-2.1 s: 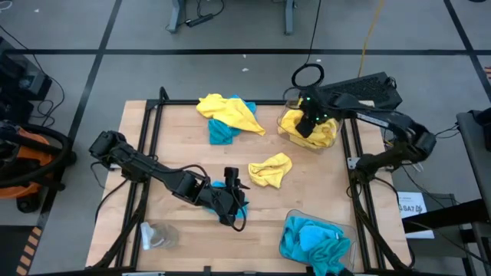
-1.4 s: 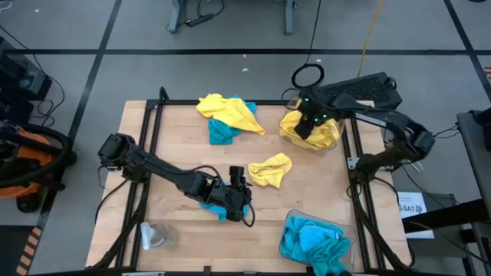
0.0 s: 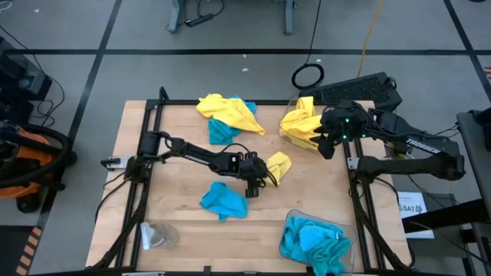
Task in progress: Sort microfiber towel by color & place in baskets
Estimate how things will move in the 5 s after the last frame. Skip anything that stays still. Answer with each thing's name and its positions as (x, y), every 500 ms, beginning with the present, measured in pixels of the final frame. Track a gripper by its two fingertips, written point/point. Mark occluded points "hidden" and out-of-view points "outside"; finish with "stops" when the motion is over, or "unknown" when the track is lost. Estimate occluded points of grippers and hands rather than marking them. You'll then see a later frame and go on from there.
small yellow towel: (271, 169) (277, 172) (282, 177) (287, 182) (284, 192) (285, 197) (289, 199) (296, 191) (298, 172) (301, 145) (308, 123)
robot's left gripper: (261, 174)/(261, 182) (265, 179)/(265, 179) (273, 170)/(273, 171) (281, 183)/(281, 184) (284, 199)/(284, 199) (285, 200)/(284, 203) (286, 198)/(283, 208) (275, 186)/(272, 202) (257, 183)/(254, 197) (253, 184)/(250, 198) (253, 184)/(250, 198)
robot's right gripper: (310, 139)/(313, 132) (307, 155)/(308, 147) (301, 171)/(300, 162) (291, 189)/(289, 178) (286, 199)/(284, 181) (282, 198)/(281, 189) (287, 195)/(287, 194) (303, 194)/(303, 194) (305, 173)/(305, 173) (306, 147)/(306, 146) (317, 117)/(318, 117)

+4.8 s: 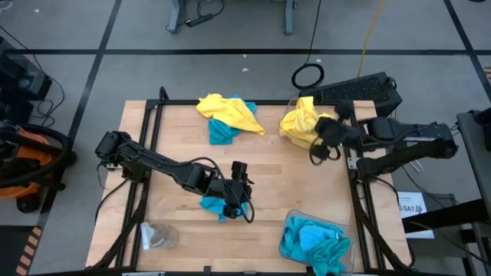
small yellow towel: (307, 126) (311, 116) (313, 115) (311, 120) (310, 123) (310, 123) (308, 127) stops
robot's left gripper: (253, 184)/(250, 198) (253, 184)/(250, 198) (253, 185)/(251, 199) (253, 185)/(250, 199) (254, 185)/(251, 199) (254, 185)/(251, 199) (254, 185)/(251, 199) (252, 184)/(250, 198) (235, 184)/(233, 198) (227, 195)/(224, 208) (229, 200)/(226, 213)
robot's right gripper: (314, 126)/(314, 125) (323, 109)/(323, 109) (317, 110)/(317, 110) (312, 127)/(312, 127) (310, 131)/(311, 130) (310, 132)/(312, 129) (311, 133)/(317, 126) (313, 134)/(320, 125) (313, 140)/(317, 130) (311, 156)/(309, 144) (307, 173)/(303, 159)

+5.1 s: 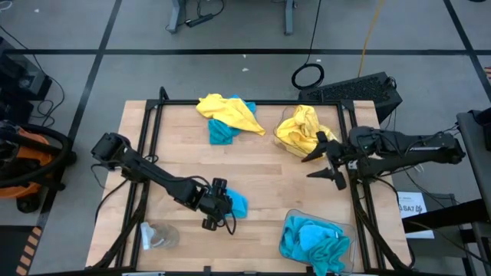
blue towel: (226, 200) (229, 200) (236, 200) (252, 202) (272, 203) (277, 204) (276, 199) (277, 199) (280, 203) (281, 203) (290, 211)
robot's left gripper: (228, 200)/(225, 213) (229, 200)/(225, 215) (232, 204)/(232, 205) (251, 202)/(251, 203) (268, 202)/(268, 202) (274, 205)/(274, 205) (270, 201)/(270, 202) (275, 203)/(275, 204) (281, 211)/(281, 212) (281, 212)/(280, 215) (281, 207)/(275, 223)
robot's right gripper: (306, 175)/(302, 162) (302, 186)/(297, 173) (303, 197)/(297, 183) (298, 215)/(291, 200) (283, 218)/(277, 202) (279, 220)/(272, 200) (281, 216)/(276, 196) (282, 211)/(278, 191) (276, 214)/(272, 194) (272, 207)/(270, 197) (282, 209)/(282, 208)

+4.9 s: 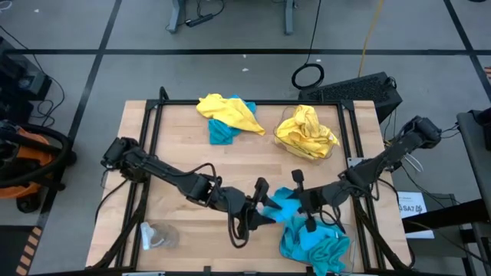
blue towel: (283, 205) (318, 231) (323, 244) (318, 244) (316, 245) (318, 246) (321, 247) (320, 247) stops
robot's left gripper: (282, 209)/(276, 222) (271, 202)/(264, 221) (265, 196)/(259, 215) (265, 195)/(260, 215) (265, 195)/(260, 215) (265, 195)/(259, 215) stops
robot's right gripper: (277, 206)/(277, 205) (318, 231)/(317, 230) (334, 246)/(333, 245) (328, 255)/(328, 254) (327, 254)/(325, 251) (331, 260)/(324, 247) (337, 252)/(332, 241) (330, 244)/(328, 239) (323, 246)/(323, 246) (319, 248)/(319, 246) (323, 254)/(321, 250)

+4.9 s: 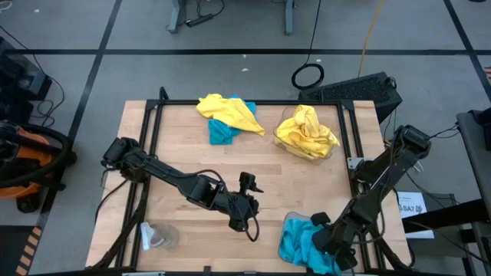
robot's left gripper: (263, 192)/(258, 212) (262, 192)/(256, 211) (247, 180)/(242, 198) (229, 164)/(226, 182) (226, 148)/(226, 166) (218, 135)/(221, 153) (216, 127)/(222, 143) (219, 112)/(228, 125) (225, 111)/(235, 122) (226, 116)/(233, 124) (231, 123)/(232, 123)
robot's right gripper: (323, 253)/(321, 250) (328, 249)/(323, 240) (319, 230)/(314, 219) (308, 213)/(305, 202) (306, 210)/(304, 199) (306, 210)/(303, 199) (299, 202)/(297, 191) (290, 189)/(289, 178) (285, 192)/(284, 182) stops

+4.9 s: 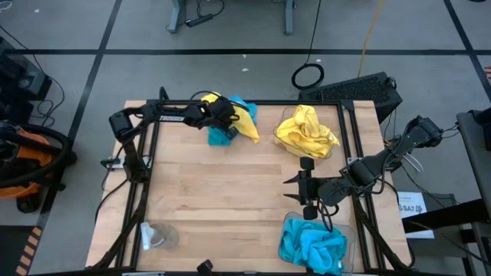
large yellow towel: (232, 116) (237, 128) (243, 140) (249, 152) (241, 159) (241, 163) (240, 170) (245, 171) (263, 161) (288, 147) (319, 130)
robot's left gripper: (231, 123)/(231, 123) (232, 121)/(232, 121) (236, 135)/(236, 135) (245, 149)/(245, 149) (247, 160)/(247, 160) (248, 163)/(248, 164) (248, 166)/(247, 167) (240, 160)/(240, 172) (229, 160)/(230, 173) (232, 170)/(233, 183) (232, 172)/(233, 185)
robot's right gripper: (284, 193)/(284, 183) (283, 192)/(283, 182) (270, 184)/(271, 167) (252, 166)/(255, 147) (243, 164)/(246, 146) (241, 162)/(242, 153) (241, 163)/(241, 163) (244, 166)/(244, 166) (260, 159)/(260, 159) (289, 140)/(289, 140) (323, 122)/(323, 122)

